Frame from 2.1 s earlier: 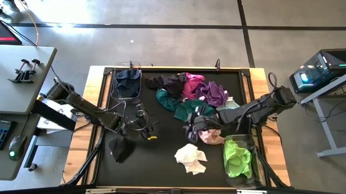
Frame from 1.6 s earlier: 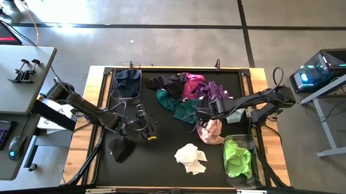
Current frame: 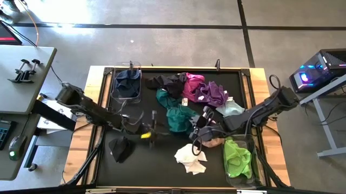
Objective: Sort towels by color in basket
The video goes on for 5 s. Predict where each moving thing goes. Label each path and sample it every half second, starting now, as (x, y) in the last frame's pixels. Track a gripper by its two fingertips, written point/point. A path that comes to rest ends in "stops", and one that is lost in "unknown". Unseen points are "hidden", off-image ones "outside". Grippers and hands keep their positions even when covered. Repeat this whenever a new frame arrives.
dark teal towel: (182, 119) (175, 123) (176, 126) (156, 105) (137, 85) (129, 79) (127, 82) stops
left gripper: (170, 134)/(168, 124) (184, 134)/(183, 121) (181, 126)/(181, 123) (162, 106)/(162, 103) (144, 85)/(142, 83) (135, 79)/(134, 77) (134, 82)/(132, 80) (136, 85)/(136, 82) (137, 83)/(138, 80) (134, 80)/(136, 77) (138, 86)/(141, 82)
right gripper: (189, 123)/(190, 120) (183, 124)/(184, 121) (181, 126)/(182, 123) (181, 128)/(182, 124) (182, 131)/(183, 124) (182, 133)/(184, 125) (182, 134)/(184, 126) (182, 133)/(184, 125) stops

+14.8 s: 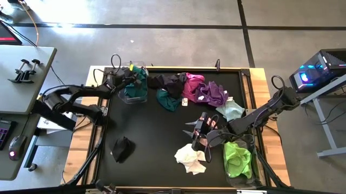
dark teal towel: (136, 82) (135, 83) (135, 83) (135, 83) (134, 83) (133, 83) (130, 83) (126, 83) stops
clear plastic basket: (133, 83) (133, 83) (133, 83) (132, 83) (131, 83) (130, 84) (128, 84) (125, 83) stops
left gripper: (138, 85)/(140, 83) (140, 85)/(142, 83) (142, 86)/(143, 83) (141, 85)/(143, 82) (139, 84)/(141, 81) (135, 88)/(137, 85) (132, 89)/(134, 87) (130, 87)/(132, 85) (128, 114)/(132, 110) (145, 125)/(146, 121) (154, 135)/(153, 130)

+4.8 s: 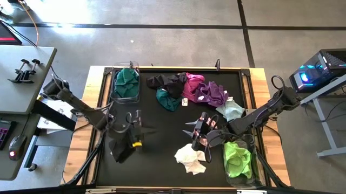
white towel: (190, 158) (190, 158) (190, 158) (189, 158) (200, 156) (214, 156) (224, 155) (234, 155) (239, 156) stops
left gripper: (156, 133)/(155, 128) (152, 138)/(151, 133) (159, 142)/(158, 137) (170, 142)/(168, 138) (174, 141)/(172, 136) stops
right gripper: (182, 130)/(185, 124) (188, 142)/(186, 134) (189, 154)/(186, 144) (188, 157)/(187, 152) (201, 155)/(200, 152) (214, 154)/(214, 151) (222, 155)/(222, 152) (230, 155)/(230, 152) (233, 156)/(233, 152) stops

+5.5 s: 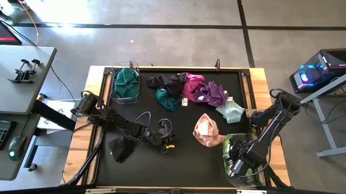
light pink towel: (208, 132) (208, 132) (208, 132) (208, 132) (208, 132) (208, 132) (208, 132) (208, 132) (201, 134) (189, 136) (180, 138)
left gripper: (175, 140)/(172, 136) (175, 140)/(172, 136) (175, 140)/(172, 136) (175, 140)/(172, 136) (175, 140)/(172, 136) (175, 140)/(172, 136) (175, 140)/(172, 136) (175, 140)/(172, 136) (170, 138)/(168, 134) (163, 134)/(161, 131) (158, 131)/(155, 128)
right gripper: (231, 157)/(231, 150) (231, 156)/(232, 149) (231, 156)/(233, 149) (229, 157)/(232, 150) (230, 156)/(232, 150) (215, 156)/(219, 150) (204, 150)/(207, 145) (199, 141)/(201, 136) (194, 137)/(195, 133) (188, 136)/(189, 133) (184, 136)/(185, 133)

